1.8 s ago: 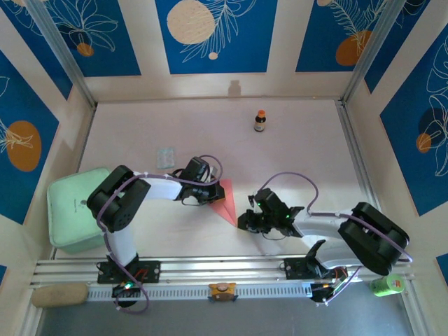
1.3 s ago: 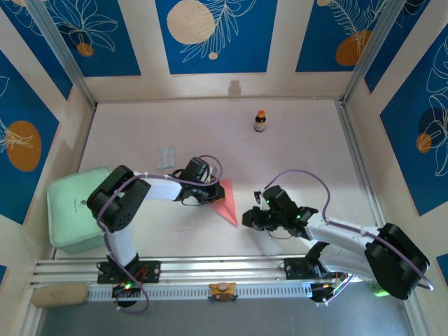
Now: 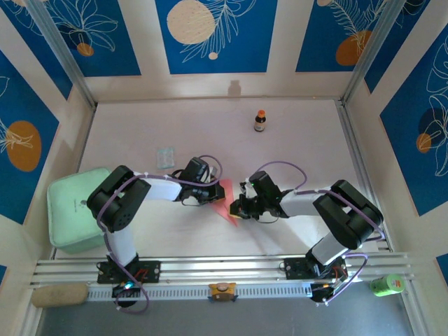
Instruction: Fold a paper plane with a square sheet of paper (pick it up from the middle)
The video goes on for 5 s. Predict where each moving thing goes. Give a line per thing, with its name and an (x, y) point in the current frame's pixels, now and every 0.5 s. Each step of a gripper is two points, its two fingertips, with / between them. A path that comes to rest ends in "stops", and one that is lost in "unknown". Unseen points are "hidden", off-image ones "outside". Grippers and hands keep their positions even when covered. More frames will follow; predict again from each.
robot's left gripper: (225, 197)/(225, 197) (225, 197)/(225, 197) (224, 197)/(225, 197) (224, 197)/(225, 197) (225, 197)/(225, 197) (224, 198)/(224, 197) (227, 197)/(228, 197) (225, 200)/(225, 200) (218, 188)/(219, 188) (211, 181)/(211, 181) (214, 176)/(215, 176)
robot's right gripper: (229, 212)/(230, 213) (232, 216)/(232, 216) (236, 224)/(236, 224) (238, 222)/(238, 222) (228, 207)/(228, 207) (228, 212)/(229, 212) stops

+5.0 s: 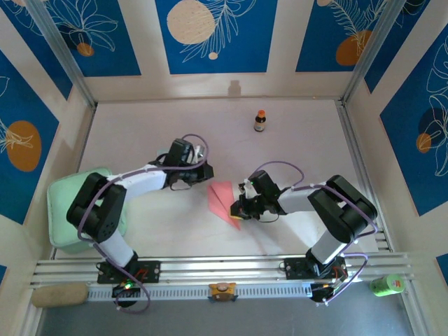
robot's left gripper: (214, 175)/(214, 175) (226, 195)/(226, 195) stops
robot's right gripper: (231, 215)/(231, 215) (232, 215)/(232, 215) (224, 204)/(224, 204) (231, 216)/(231, 216) (237, 224)/(237, 224) (234, 223)/(234, 223) (243, 232)/(243, 232) (231, 208)/(231, 208) (239, 225)/(239, 225) (237, 216)/(237, 216) (243, 210)/(244, 210)

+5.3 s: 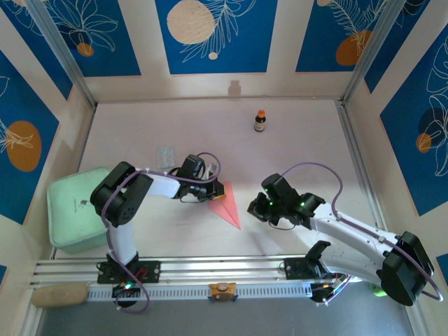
pink folded paper: (223, 202) (221, 204) (219, 206) (217, 207) (217, 208) (216, 208) (216, 207) (217, 205) (228, 200) (234, 198) (242, 191)
robot's left gripper: (224, 194)/(225, 194) (224, 194)/(224, 194) (220, 198)/(220, 198) (217, 200)/(217, 200) (217, 200)/(217, 200) (217, 200)/(217, 200) (217, 200)/(217, 200) (210, 190)/(218, 186) (174, 192)/(197, 192) (173, 188)/(196, 191) (167, 185)/(191, 189)
robot's right gripper: (251, 210)/(251, 211) (251, 215)/(254, 217) (248, 221)/(253, 224) (237, 229)/(245, 233) (231, 232)/(237, 236) (228, 227)/(234, 231) (225, 222)/(230, 225) (229, 223)/(229, 223) (239, 220)/(239, 220) (242, 216)/(242, 216) (248, 208)/(248, 208)

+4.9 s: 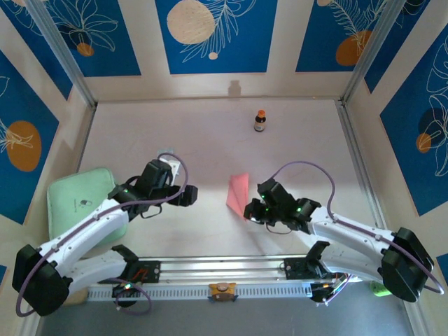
pink folded paper: (239, 195) (257, 174) (249, 178) (234, 190) (233, 196) (232, 201) (232, 206) stops
robot's left gripper: (169, 187)/(193, 192) (163, 184)/(188, 188) (145, 183)/(172, 183) (134, 186)/(162, 183) (152, 188)/(177, 187) (171, 189)/(185, 189) (180, 193)/(189, 192) (206, 196)/(208, 195) (229, 199)/(230, 199) (226, 207)/(227, 207) (227, 207)/(227, 207)
robot's right gripper: (246, 213)/(246, 213) (262, 193)/(262, 193) (259, 194)/(260, 194) (232, 209)/(240, 205) (234, 202)/(239, 202) (231, 205)/(233, 205) (223, 214)/(225, 215) (246, 203)/(250, 206) (252, 210)/(255, 213) (245, 211)/(251, 215) (242, 209)/(248, 213)

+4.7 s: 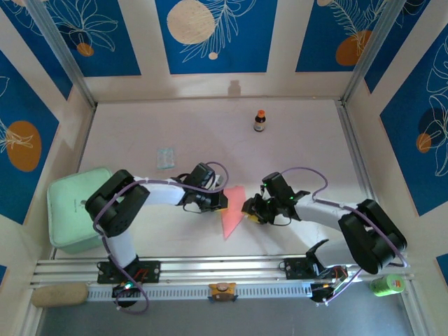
robot's right gripper: (244, 211)/(250, 216) (242, 207)/(248, 211) (245, 206)/(251, 211) (242, 205)/(246, 209) (239, 201)/(243, 204) (247, 203)/(247, 203) (246, 205)/(246, 206) stops

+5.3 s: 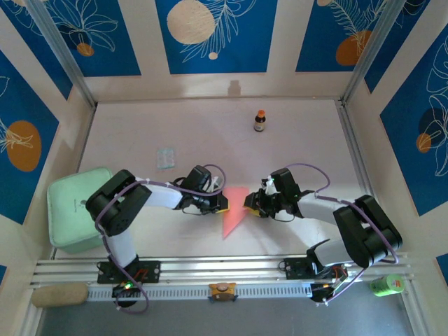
pink folded paper: (234, 208) (234, 208) (235, 207) (239, 202) (241, 200) stops
robot's left gripper: (228, 208)/(229, 208) (228, 208)/(229, 208) (228, 208)/(229, 207) (225, 203)/(231, 204) (230, 216)/(239, 223) (230, 216)/(239, 224) (228, 214)/(234, 220) (229, 215)/(232, 219) (229, 215)/(231, 217) (230, 216)/(230, 216) (230, 220)/(231, 220)
robot's right gripper: (244, 205)/(249, 209) (244, 205)/(248, 209) (245, 207)/(246, 207) (247, 201)/(247, 201) (249, 201)/(249, 201) (249, 202)/(249, 202) (249, 201)/(249, 201) (249, 201)/(249, 201) (249, 201)/(249, 201) (249, 201)/(250, 202) (256, 198)/(261, 204)

